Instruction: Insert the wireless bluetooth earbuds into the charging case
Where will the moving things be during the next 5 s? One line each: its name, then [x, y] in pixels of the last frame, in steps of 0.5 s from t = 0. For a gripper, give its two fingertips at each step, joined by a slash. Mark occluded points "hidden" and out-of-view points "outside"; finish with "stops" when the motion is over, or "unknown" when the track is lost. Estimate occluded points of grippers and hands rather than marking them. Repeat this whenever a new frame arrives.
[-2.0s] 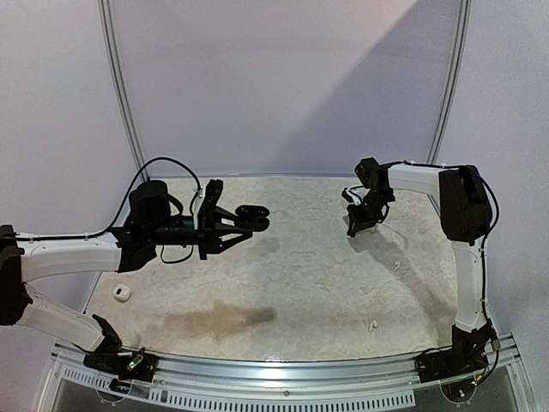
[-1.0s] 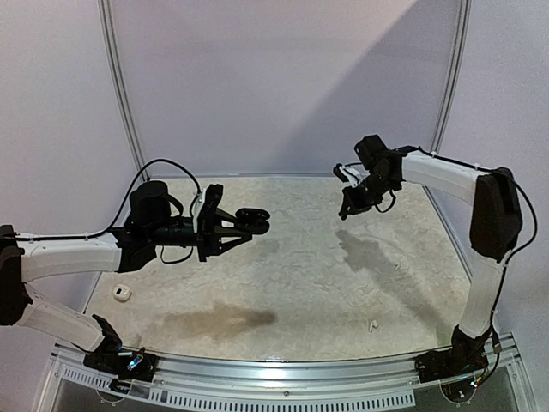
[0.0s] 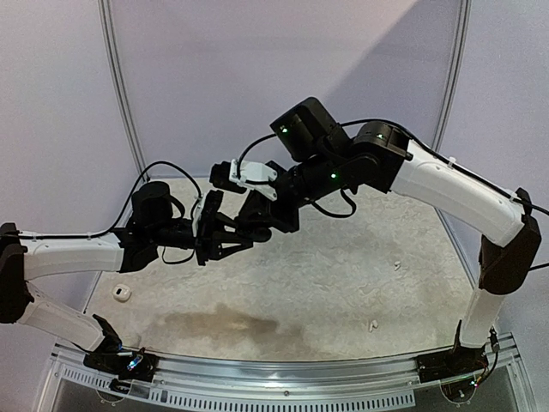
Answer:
black charging case: [254, 228] [255, 232] [255, 230] [255, 229] [255, 226] [253, 223] [253, 229] [258, 238] [262, 245] stops
robot's left gripper: [253, 235]/[252, 244] [253, 237]/[253, 246] [253, 235]/[253, 245] [253, 235]/[253, 244] [253, 232]/[253, 241] [251, 225]/[252, 235] [249, 223]/[251, 231] [254, 224]/[257, 226] [251, 248]/[265, 242] [203, 214]/[217, 232] [107, 252]/[125, 266]
robot's right gripper: [242, 218]/[242, 216] [251, 226]/[251, 225] [247, 227]/[247, 226] [247, 233]/[247, 225] [240, 222]/[241, 211] [247, 188]/[254, 180] [266, 211]/[275, 203] [341, 227]/[355, 224] [344, 232]/[359, 230] [307, 197]/[341, 195] [295, 199]/[328, 192]

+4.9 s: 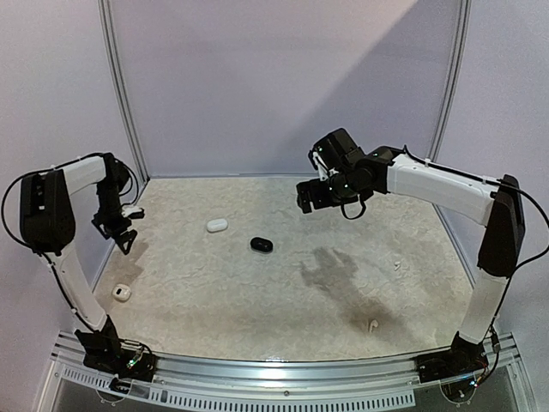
cream charging case: [122, 293] [122, 293] [121, 293] [120, 292] [123, 286] [170, 226] [234, 188] [243, 183] [249, 189] [254, 188] [259, 212]
robot's left gripper: [109, 239]/[128, 254] [107, 280]/[122, 291] [113, 288]/[129, 299] [113, 288]/[127, 297] [117, 289]/[128, 296] [168, 210]/[175, 223] [238, 174]/[242, 198] [247, 168]/[252, 192] [242, 172]/[249, 214] [227, 216]/[224, 246] [250, 218]/[245, 240]
robot's right gripper: [298, 203]/[331, 196] [282, 188]/[315, 180] [292, 213]/[325, 203] [303, 214]/[335, 202] [302, 212]/[334, 199] [314, 184]/[347, 180] [271, 153]/[291, 156] [238, 181]/[249, 182] [244, 191]/[250, 190] [265, 187]/[266, 179] [265, 234]/[264, 224]

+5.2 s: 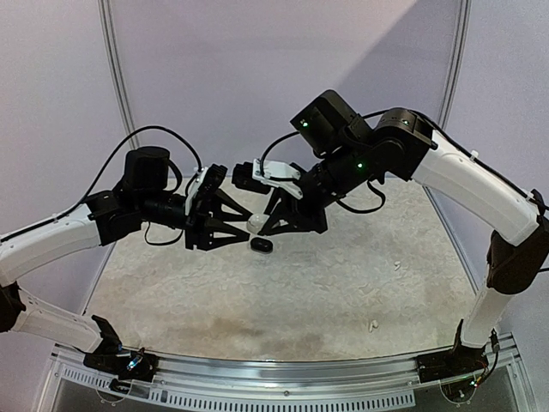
cream charging case: [261, 224] [261, 221] [257, 201] [250, 175] [247, 170] [242, 161] [240, 178] [239, 184] [239, 187] [240, 194] [242, 203]
robot's left gripper: [252, 218]/[248, 237] [253, 221]/[252, 228] [248, 204]/[247, 210] [239, 176]/[238, 182] [235, 171]/[235, 177] [241, 185]/[239, 201] [241, 185]/[240, 197] [241, 187]/[241, 195] [240, 190]/[241, 200] [240, 196]/[240, 208] [240, 207]/[240, 217]
robot's right gripper: [264, 233]/[264, 223] [263, 230]/[264, 220] [269, 227]/[279, 195] [246, 171]/[258, 152] [245, 172]/[247, 165] [240, 165]/[242, 156] [238, 188]/[239, 179] [237, 189]/[240, 174] [237, 191]/[243, 174] [237, 189]/[244, 172] [234, 193]/[243, 179]

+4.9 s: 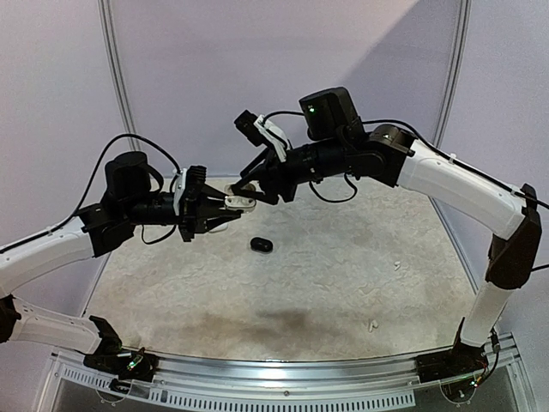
cream charging case: [241, 198] [245, 217] [242, 218] [240, 216] [239, 216] [238, 216] [238, 216] [238, 216] [236, 204] [235, 199] [234, 196]
cream earbud: [397, 265] [397, 265] [397, 265] [397, 265] [397, 265] [397, 265] [399, 265] [399, 265] hidden [238, 190] [235, 185]
robot's left gripper: [240, 203]/[240, 214] [245, 222]/[246, 229] [243, 226]/[244, 232] [239, 225]/[241, 232] [237, 223]/[239, 230] [237, 223]/[239, 230] [237, 224]/[239, 231] [237, 223]/[239, 231] [235, 212]/[237, 219] [235, 203]/[238, 211] [235, 203]/[238, 210]
robot's right gripper: [235, 190]/[243, 176] [234, 185]/[246, 172] [318, 135]/[338, 141] [392, 243]/[413, 242] [392, 260]/[402, 260] [395, 262]/[404, 262] [397, 263]/[402, 263] [397, 264]/[401, 264] [362, 223]/[366, 222] [253, 177]/[257, 173] [236, 177]/[240, 172]

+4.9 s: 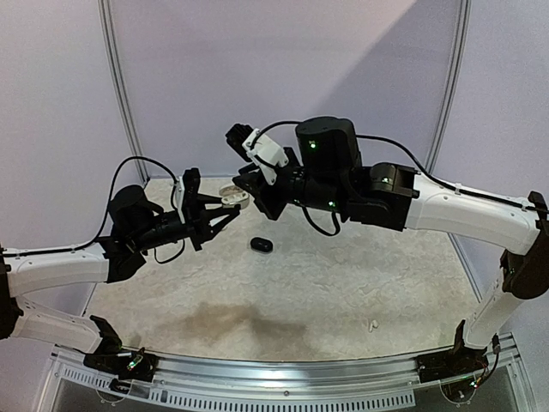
robot's right gripper: [236, 179]/[240, 174] [235, 181]/[239, 175] [236, 182]/[240, 176] [235, 182]/[239, 177] [234, 183]/[239, 177] [234, 185]/[239, 177] [234, 187]/[240, 178] [235, 189]/[241, 179] [234, 191]/[243, 177] [234, 192]/[246, 176] [239, 193]/[250, 179]

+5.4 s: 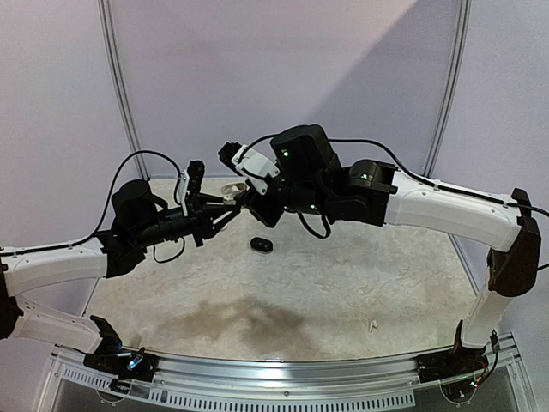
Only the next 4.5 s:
robot's right gripper: [237, 198]/[249, 183] [233, 179]/[246, 167] [225, 183]/[236, 174] [226, 189]/[236, 180] [230, 188]/[237, 180] [233, 188]/[237, 184] [241, 189]/[245, 185] [242, 192]/[245, 188] [241, 200]/[251, 187] [292, 140]/[307, 135]

